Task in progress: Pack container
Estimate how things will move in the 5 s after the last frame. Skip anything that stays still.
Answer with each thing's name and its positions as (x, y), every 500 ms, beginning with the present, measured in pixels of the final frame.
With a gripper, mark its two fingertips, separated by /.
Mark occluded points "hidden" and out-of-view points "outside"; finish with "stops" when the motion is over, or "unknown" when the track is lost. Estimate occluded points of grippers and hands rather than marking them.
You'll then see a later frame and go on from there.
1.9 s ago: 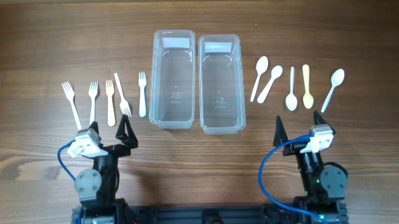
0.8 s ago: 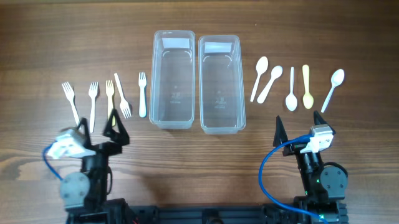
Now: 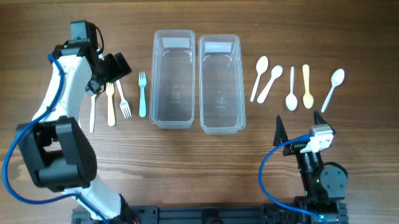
white plastic fork: (123, 96) (123, 96) (123, 96) (124, 94) (132, 82) (176, 58) (180, 64) (175, 76) stops
robot's left gripper: (102, 86)/(127, 71) (113, 97)/(134, 87) (120, 109)/(135, 102) (127, 105)/(129, 104) (121, 81)/(121, 81) (176, 54)/(177, 54) (180, 75)/(181, 75) (156, 69)/(172, 65) (121, 59)/(138, 53) (131, 88)/(145, 84) (136, 100)/(148, 97)

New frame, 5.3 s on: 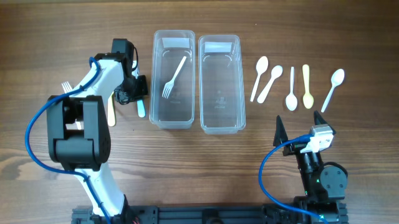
light blue plastic fork: (140, 95) (146, 76) (155, 52) (188, 80) stops
pale yellow plastic fork: (110, 103) (110, 103) (110, 103) hidden (110, 103) (110, 103) (110, 103) (111, 102) (111, 97) (108, 90) (106, 83)
robot's left gripper: (139, 99)/(142, 99) (127, 83)/(127, 83) (151, 50)/(152, 50) (161, 65)/(174, 64) (113, 69)/(125, 67) (107, 94)/(119, 91) (112, 110)/(123, 106) (110, 112)/(123, 108) (106, 102)/(119, 100) (112, 103)/(116, 102) (108, 92)/(110, 92)

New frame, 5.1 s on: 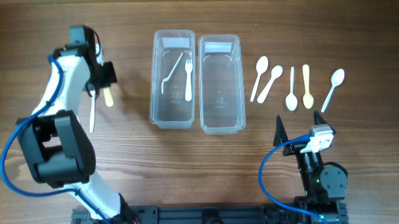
pale yellow plastic fork: (105, 82) (144, 83) (175, 83) (177, 84) stops
white plastic fork: (93, 106) hidden hidden hidden (93, 106) (93, 106) (93, 105) (74, 107) (62, 109) stops
robot's left gripper: (105, 82)/(106, 82) (154, 56)/(156, 56) (160, 63)/(171, 63) (72, 65)/(89, 59) (74, 88)/(90, 84) (87, 109)/(99, 106) (93, 104)/(94, 104) (82, 77)/(83, 77) (61, 86)/(73, 76) (70, 121)/(75, 108) (55, 113)/(60, 101)

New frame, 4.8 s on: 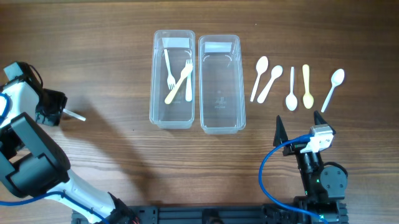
white plastic fork: (62, 109) (62, 109) (63, 109) (104, 90) (150, 69) (170, 77) (173, 82) stops
robot's left gripper: (59, 121)/(64, 108) (56, 114)/(61, 102) (62, 108)/(62, 108) (52, 57)/(52, 56) (152, 52)/(154, 51) (169, 70)/(182, 69) (84, 72)/(104, 68) (5, 116)/(34, 105) outside/(7, 132) outside outside

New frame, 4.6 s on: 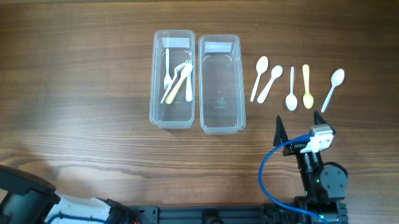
white plastic fork: hidden hidden hidden hidden hidden hidden hidden hidden (41, 86) (52, 80) hidden
robot's left gripper: outside outside outside outside outside outside outside outside (26, 92)/(26, 92) (28, 66)/(35, 67) (28, 78)/(46, 77)

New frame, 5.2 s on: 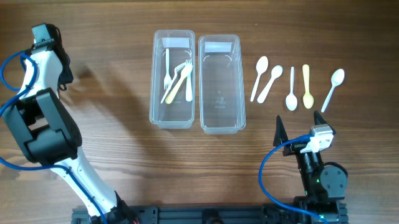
white plastic fork: hidden hidden (51, 81) (52, 81) (67, 107) (81, 131) (88, 140) stops
robot's left gripper: (40, 84)/(59, 81) (35, 93)/(48, 87) (40, 83)/(52, 78) (47, 84)/(57, 81) (53, 89)/(58, 87) (49, 90)/(60, 86) (75, 103)/(90, 93) (84, 114)/(100, 102) (82, 128)/(99, 113) (85, 139)/(99, 125) (87, 141)/(101, 128)

